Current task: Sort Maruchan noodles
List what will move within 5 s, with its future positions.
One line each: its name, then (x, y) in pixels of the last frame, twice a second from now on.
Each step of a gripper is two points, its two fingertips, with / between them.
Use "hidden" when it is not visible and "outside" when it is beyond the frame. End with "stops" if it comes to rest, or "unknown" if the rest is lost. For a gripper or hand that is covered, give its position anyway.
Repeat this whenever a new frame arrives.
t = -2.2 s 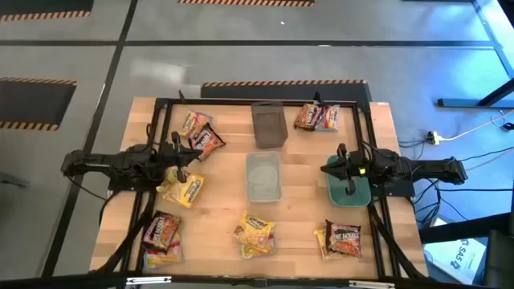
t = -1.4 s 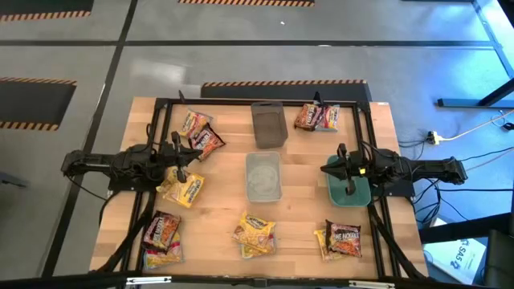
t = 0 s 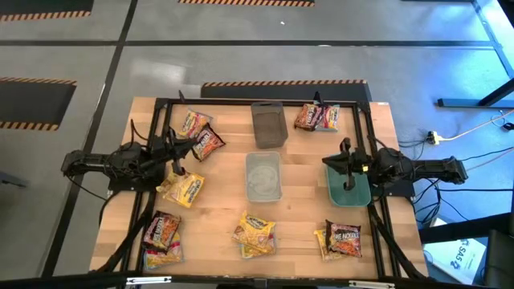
black and orange noodle packet: (206, 142) (206, 142) (206, 142) (206, 142) (206, 142) (206, 142) (206, 142) (206, 142) (207, 142) (208, 146) (211, 154)
robot's left gripper: (197, 140)/(197, 140) (201, 139)/(201, 139) (210, 140)/(210, 140) (216, 127)/(216, 127) (209, 126)/(213, 133) (206, 121)/(213, 129) (193, 122)/(201, 128) (190, 128)/(198, 133) (196, 129)/(204, 134) (201, 136)/(207, 140) (208, 147)/(213, 151)
robot's right gripper: (323, 159)/(323, 159) (318, 151)/(318, 150) (308, 145)/(308, 145) (305, 142)/(305, 141) (304, 146)/(306, 138) (305, 144)/(310, 130) (297, 132)/(303, 120) (284, 138)/(289, 124) (283, 142)/(287, 129) stops

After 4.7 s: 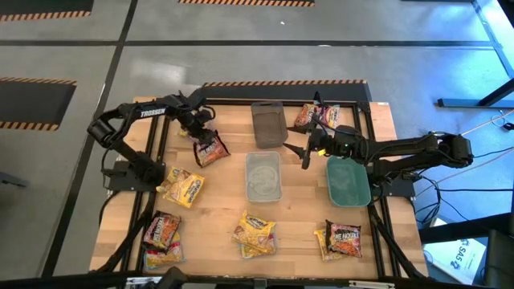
black and orange noodle packet: (210, 149) (211, 157) (212, 157) (214, 145) (226, 141) (232, 149) (239, 149) (240, 147) (244, 146) stops
robot's left gripper: (206, 141)/(212, 145) (211, 150)/(214, 154) (213, 154)/(214, 154) (214, 140)/(214, 141) (224, 137)/(224, 137) (230, 144)/(230, 144) (236, 143)/(236, 143) (237, 140)/(237, 140) (242, 143)/(242, 143) (246, 141)/(246, 141) (245, 140)/(246, 143)
robot's right gripper: (283, 143)/(286, 129) (283, 146)/(285, 132) (283, 146)/(285, 132) (281, 147)/(284, 134) (270, 142)/(273, 128) (256, 151)/(257, 138) (253, 152)/(254, 140) (252, 153)/(253, 141) (252, 153)/(252, 141) (249, 152)/(250, 141) (249, 149)/(250, 143)

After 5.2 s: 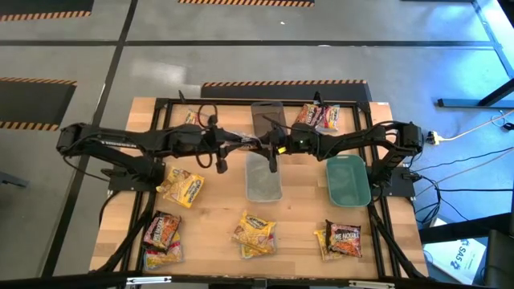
black and orange noodle packet: (245, 142) (242, 142) (242, 142) (242, 142) (250, 130) (262, 114) (271, 100) (268, 104) (268, 105) (265, 107) (261, 108)
robot's left gripper: (241, 137)/(243, 143) (228, 129)/(230, 139) (238, 130)/(240, 147) (243, 135)/(243, 151) (243, 140)/(244, 149) (253, 116)/(255, 125) (268, 96)/(270, 104) (268, 101)/(270, 108) (266, 102)/(268, 109) (262, 104)/(264, 110) (258, 103)/(260, 110)
robot's right gripper: (249, 149)/(250, 144) (249, 149)/(250, 144) (249, 149)/(250, 144) (249, 149)/(250, 144) (249, 151)/(250, 142) (290, 147)/(291, 132) (305, 144)/(308, 129) stops

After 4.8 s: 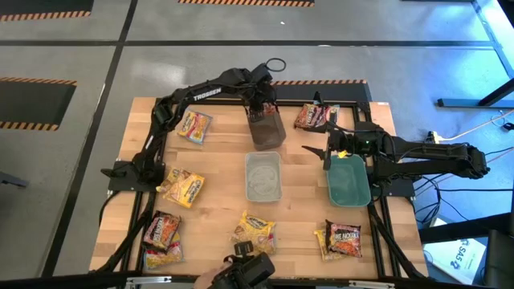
black and orange noodle packet: (262, 108) (259, 108) (256, 109) (254, 108) (251, 109) (249, 112) (250, 112) (251, 112) stops
dark gray plastic container: (266, 126) (263, 126) (259, 127) stops
robot's left gripper: (259, 104)/(260, 111) (256, 104)/(258, 111) (252, 106)/(254, 113) (249, 103)/(251, 110) (248, 106)/(250, 112) (247, 105)/(250, 112) (249, 105)/(252, 111) (251, 107)/(254, 114) (249, 107)/(252, 114) (252, 113)/(253, 115) (253, 114)/(253, 114)
robot's right gripper: (302, 146)/(304, 131) (302, 146)/(304, 131) (302, 146)/(304, 131) (300, 145)/(302, 130) (288, 136)/(293, 122) (277, 128)/(284, 116) stops

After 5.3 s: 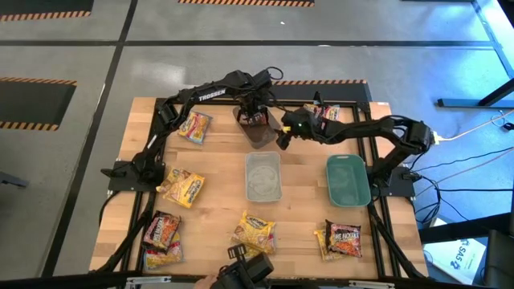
robot's left gripper: (253, 114)/(253, 114) (252, 113)/(252, 113) (245, 112)/(245, 112) (248, 107)/(249, 108) (246, 106)/(249, 112) (235, 110)/(238, 115) (228, 124)/(232, 128) (234, 118)/(238, 122) (234, 111)/(238, 115) (243, 118)/(246, 124) (244, 131)/(247, 137)
robot's right gripper: (274, 130)/(281, 121) (275, 132)/(282, 124) (271, 137)/(278, 129) (271, 137)/(278, 129) (270, 135)/(278, 126) (279, 126)/(286, 117) (280, 126)/(288, 118) (276, 133)/(283, 125) (277, 133)/(284, 125) (295, 128)/(303, 119) (312, 112)/(322, 107)

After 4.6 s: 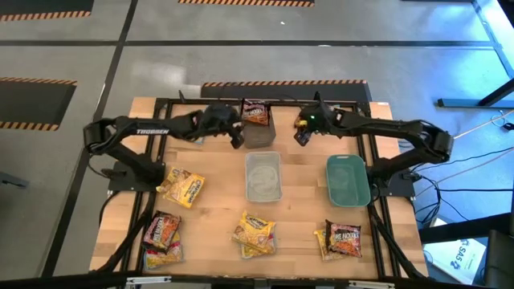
black and orange noodle packet: (308, 117) (308, 117) (308, 117) (308, 117) (308, 117) (307, 118) (305, 118) (302, 119) (298, 121) (295, 124) (293, 124)
robot's left gripper: (243, 122)/(247, 127) (244, 130)/(247, 136) stops
robot's right gripper: (297, 127)/(306, 118) (315, 114)/(325, 109) (319, 120)/(329, 116) (315, 125)/(323, 121) (315, 121)/(324, 120) (310, 116)/(319, 115) (312, 115)/(318, 114) (313, 114)/(313, 114) (304, 119)/(304, 119) (303, 122)/(304, 122) (297, 131)/(301, 122)

